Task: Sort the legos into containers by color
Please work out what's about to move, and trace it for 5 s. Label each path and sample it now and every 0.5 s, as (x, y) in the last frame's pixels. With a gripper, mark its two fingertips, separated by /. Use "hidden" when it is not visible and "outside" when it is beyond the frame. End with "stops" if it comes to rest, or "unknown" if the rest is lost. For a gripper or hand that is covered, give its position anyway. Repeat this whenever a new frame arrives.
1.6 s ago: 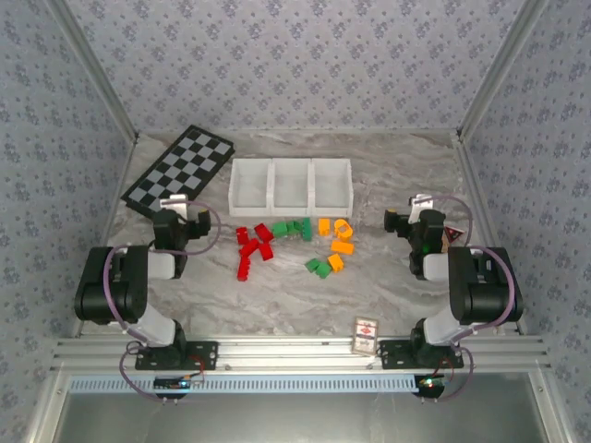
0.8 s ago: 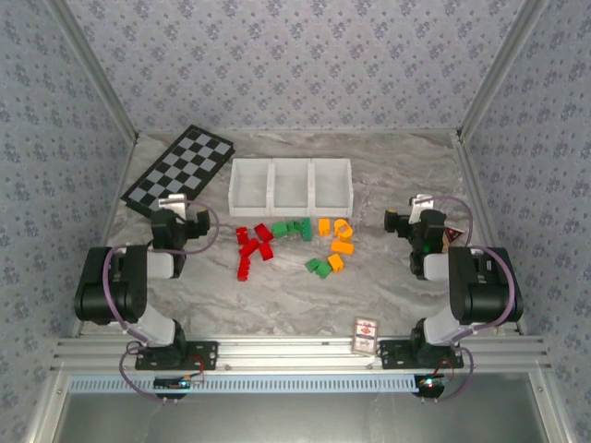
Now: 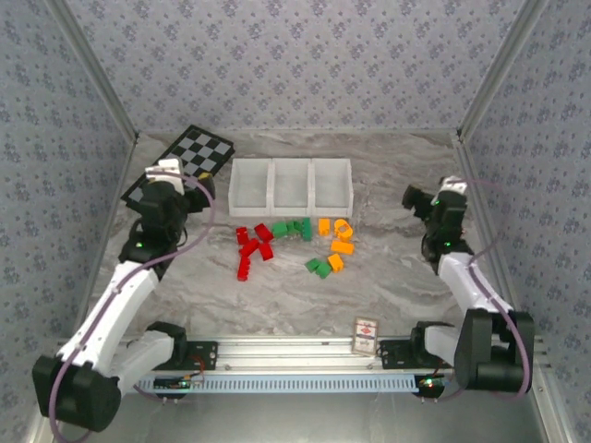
small orange lego brick: (335, 263) (335, 263) (335, 263) (335, 263) (335, 263) (336, 263) (336, 263) (337, 248) (338, 230) (336, 212) (330, 195)
robot's left gripper: (164, 182)/(202, 176) (183, 242)/(217, 238) (194, 252)/(226, 250) (199, 254)/(231, 253) stops
robot's right gripper: (415, 189)/(447, 201) (359, 221)/(388, 231) (334, 260)/(358, 259) (327, 258)/(347, 254) (326, 258)/(344, 253) (328, 261)/(344, 255) (329, 261)/(344, 256) (330, 262)/(341, 258) (333, 259)/(342, 256) (335, 195)/(344, 194) (326, 192)/(334, 191)

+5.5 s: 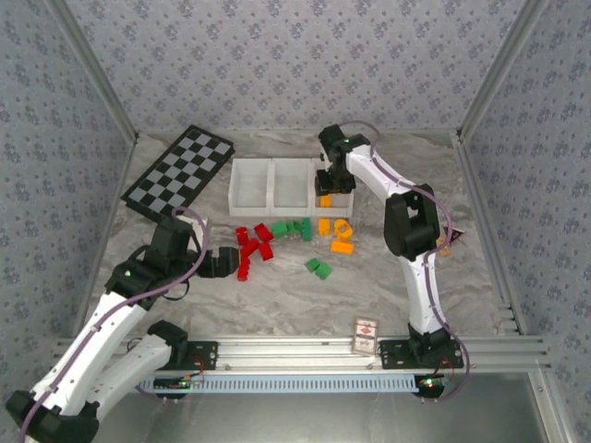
rounded orange lego piece: (343, 230) (343, 230) (343, 230) (343, 230) (344, 231) (343, 213) (341, 184) (333, 176) (326, 180) stops
robot's right gripper: (323, 195)/(336, 194) (327, 198)/(346, 196) (336, 228)/(360, 223) (337, 237)/(358, 229) (338, 235)/(355, 228) (339, 236)/(350, 230) (335, 189)/(347, 187) (324, 179)/(336, 180) (320, 179)/(334, 181) (319, 184)/(335, 185) (330, 221)/(348, 213)

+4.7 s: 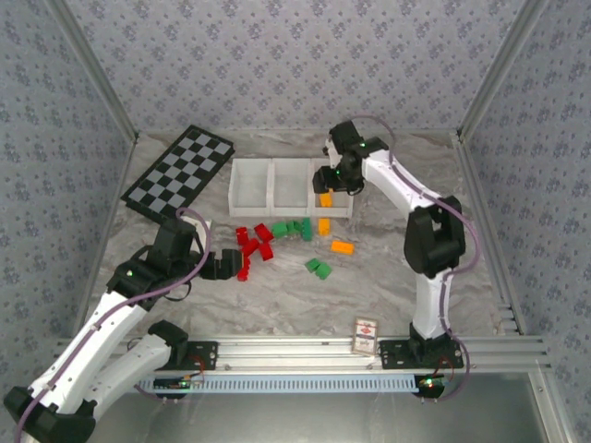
long orange lego brick: (343, 247) (343, 247) (343, 247) (343, 247) (343, 247) hidden hidden hidden hidden (331, 183) (336, 192)
robot's right gripper: (319, 190)/(336, 189) (338, 248)/(356, 230) (337, 261)/(348, 236) (337, 264)/(344, 240) (338, 254)/(344, 233) (337, 256)/(343, 237) (338, 255)/(341, 243) (337, 251)/(340, 242) (325, 195)/(331, 186) (324, 172)/(332, 168) (327, 184)/(341, 180)

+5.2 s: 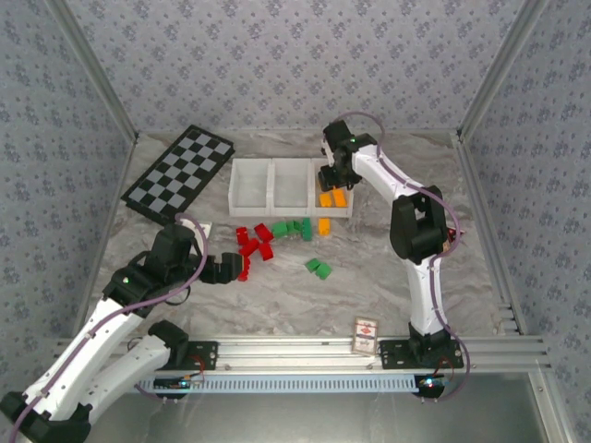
small orange lego brick: (324, 227) (324, 227) hidden (324, 227) (324, 227) (324, 227) (325, 227) (323, 201) (326, 176) (326, 181) (326, 191)
robot's right gripper: (328, 187)/(343, 183) (332, 200)/(355, 197) (324, 231)/(351, 233) (318, 219)/(339, 222) (316, 219)/(334, 221) (321, 222)/(335, 223) (322, 223)/(332, 223) (321, 205)/(330, 205) (327, 164)/(336, 164) (322, 177)/(339, 177) (323, 186)/(355, 186)

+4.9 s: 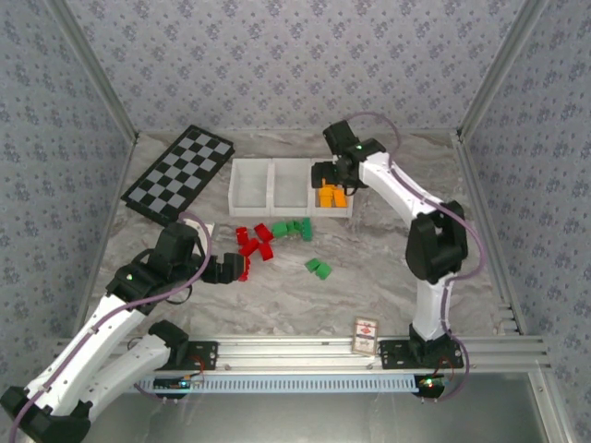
green lego brick: (323, 270) hidden hidden hidden hidden hidden hidden hidden hidden (286, 197) (290, 199)
robot's right gripper: (321, 182)/(353, 182) (318, 235)/(347, 220) (322, 284)/(335, 254) (316, 287)/(327, 261) (320, 281)/(331, 261) (322, 280)/(332, 263) (326, 273)/(331, 266) (317, 239)/(324, 234) (283, 186)/(290, 182) (284, 191)/(296, 187) (281, 191)/(298, 185)

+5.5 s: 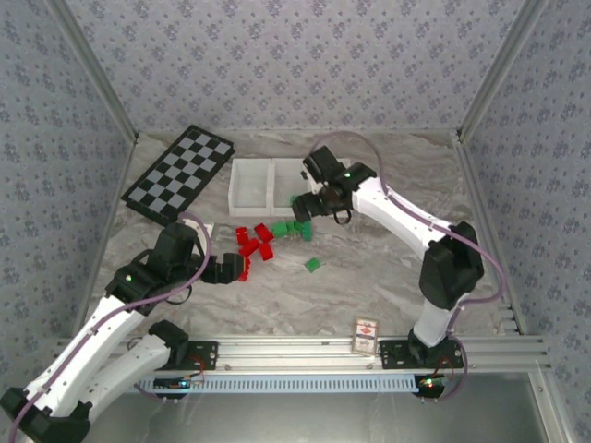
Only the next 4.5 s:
green lego brick: (312, 265) (312, 265) (312, 265) (312, 265) hidden hidden hidden hidden (284, 185) (284, 185)
robot's right gripper: (302, 214)/(328, 205) (299, 246)/(329, 234) (302, 267)/(323, 254) (308, 271)/(321, 263) (303, 258)/(312, 252) (290, 198)/(298, 195) (280, 191)/(290, 187) (279, 191)/(295, 185) (294, 205)/(317, 199) (302, 220)/(322, 218)

